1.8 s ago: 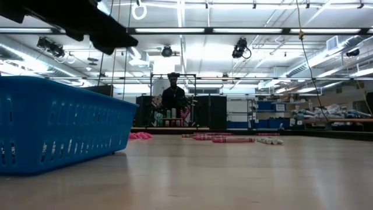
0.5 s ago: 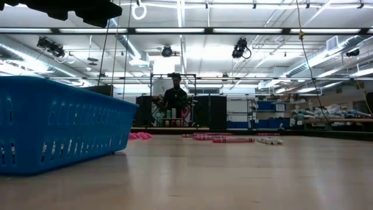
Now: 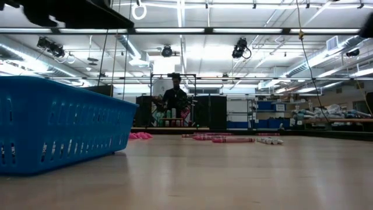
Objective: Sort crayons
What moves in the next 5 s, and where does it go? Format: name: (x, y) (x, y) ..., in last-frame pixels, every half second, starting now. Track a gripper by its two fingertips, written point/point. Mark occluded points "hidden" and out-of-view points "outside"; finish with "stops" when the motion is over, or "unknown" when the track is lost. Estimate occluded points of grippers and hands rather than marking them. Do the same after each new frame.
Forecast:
pink crayon: (195, 136) (195, 136) (195, 136) (195, 136) (195, 136) (195, 136) (195, 136) (196, 135) (194, 124) (168, 99) (150, 85)
robot's left gripper: (133, 25)/(125, 25) (137, 56)/(131, 61) (141, 69)/(137, 74) (136, 80)/(132, 85) (136, 80)/(132, 85) (135, 81)/(131, 86) (135, 82)/(131, 87) (135, 81)/(131, 87) (135, 82)/(131, 87) (138, 75)/(135, 78) (139, 74)/(136, 76)
robot's right gripper: outside (284, 91)/(281, 91) (234, 96)/(233, 95) (205, 109)/(206, 108) (185, 122)/(187, 121) (189, 128)/(191, 127) (194, 137)/(196, 136) (196, 137)/(197, 137) (191, 124)/(191, 124) (162, 97)/(162, 97) (145, 81)/(145, 81)

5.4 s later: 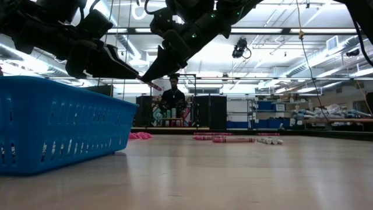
pink crayon: (148, 82) (148, 82) (138, 85) (98, 62) (74, 48) hidden hidden hidden hidden hidden hidden
robot's left gripper: (138, 74)/(136, 76) (138, 74)/(137, 75) (132, 79)/(132, 79) (104, 48)/(103, 47) (35, 31)/(34, 27) outside outside outside (21, 57)/(2, 27) (62, 61)/(45, 39) (62, 61)/(44, 39)
robot's right gripper: (143, 78)/(143, 79) (142, 78)/(143, 78) (160, 69)/(160, 71) (178, 76)/(179, 74) (174, 70)/(176, 68) (170, 78)/(172, 77) (171, 79)/(172, 77) (178, 85)/(179, 83) (213, 121)/(212, 119) (228, 129)/(226, 128) (233, 141)/(230, 139)

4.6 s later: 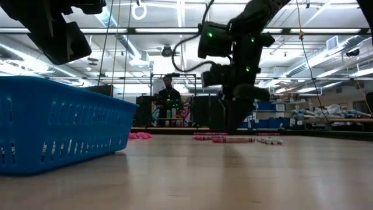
pink crayon: (231, 139) (230, 139) (232, 139) (212, 118) (187, 79) (180, 64) (179, 62) (173, 62) (118, 51) (70, 43) hidden
robot's left gripper: (63, 61)/(46, 40) (62, 61)/(44, 39) (107, 73)/(100, 62) (139, 78)/(138, 75) (155, 68)/(156, 65) (166, 54)/(168, 49) (167, 52)/(167, 50) (160, 51)/(160, 50) (116, 37)/(116, 35) outside outside
robot's right gripper: (229, 134)/(227, 132) (233, 142)/(230, 140) (231, 141)/(231, 141) (213, 119)/(212, 119) (187, 80)/(186, 80) (177, 61)/(176, 62) (175, 58)/(174, 59) (181, 60)/(179, 64) (186, 69)/(185, 70) (180, 61)/(180, 63) (176, 58)/(176, 60)

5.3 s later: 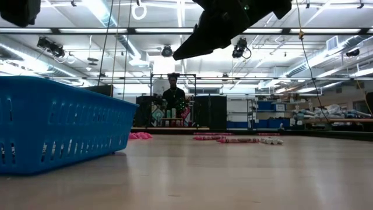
salmon pink crayon: (238, 141) (238, 141) (238, 141) (238, 141) (238, 141) (238, 141) (237, 140) (230, 136) (201, 96) (187, 69) (185, 62)
robot's left gripper: outside outside outside outside (50, 71)/(37, 53) (97, 53)/(88, 38) (128, 48)/(122, 38) (138, 59)/(138, 52) (145, 71)/(147, 64) (163, 65)/(164, 60) (171, 54)/(174, 49)
robot's right gripper: (175, 56)/(174, 58) (175, 56)/(174, 58) (183, 74)/(182, 75) (210, 113)/(208, 113) (232, 130)/(231, 129) (235, 138)/(233, 136) (236, 143)/(235, 142) (227, 137)/(227, 137) (200, 105)/(199, 105) (181, 64)/(181, 65) (178, 55)/(178, 56)

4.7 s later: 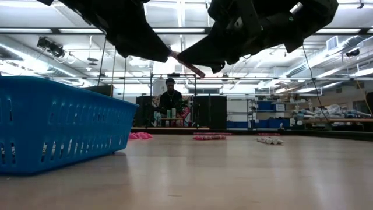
salmon pink crayon: (185, 62) (185, 61) (184, 62) (143, 69) (57, 57) hidden hidden hidden hidden hidden hidden
robot's left gripper: (167, 60)/(169, 54) (172, 53)/(173, 49) (171, 53)/(172, 52) (134, 55)/(134, 54) (55, 42)/(54, 39) outside outside outside outside (103, 52)/(100, 48) (127, 69)/(124, 74)
robot's right gripper: (179, 57)/(179, 58) (178, 55)/(178, 56) (178, 54)/(178, 57) (182, 70)/(182, 76) (179, 68)/(179, 73) (177, 65)/(178, 70) (177, 65)/(177, 69) (177, 64)/(177, 69) (177, 64)/(177, 69) (183, 81)/(183, 84) (190, 96)/(191, 98)

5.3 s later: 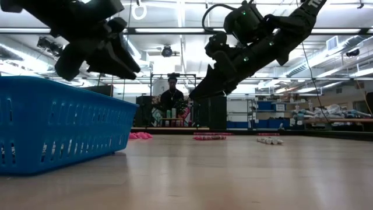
pink crayon: (210, 138) (210, 138) (210, 138) (213, 138) (217, 138) (217, 138) (203, 125) (184, 101) (179, 87) (175, 73) (172, 65)
robot's left gripper: (140, 71)/(136, 78) (148, 68)/(144, 70) (151, 71)/(148, 72) (150, 71)/(148, 72) (150, 72)/(147, 73) (150, 71)/(148, 73) (151, 71)/(148, 72) (157, 66)/(154, 65) (162, 61)/(160, 60) (165, 57)/(163, 55) (164, 61)/(164, 61)
robot's right gripper: (189, 96)/(192, 98) (192, 104)/(194, 105) (206, 131)/(208, 130) (212, 136)/(212, 134) (219, 142)/(219, 140) (222, 143)/(221, 143) (203, 128)/(203, 128) (177, 86)/(177, 86) (170, 64)/(170, 64) stops

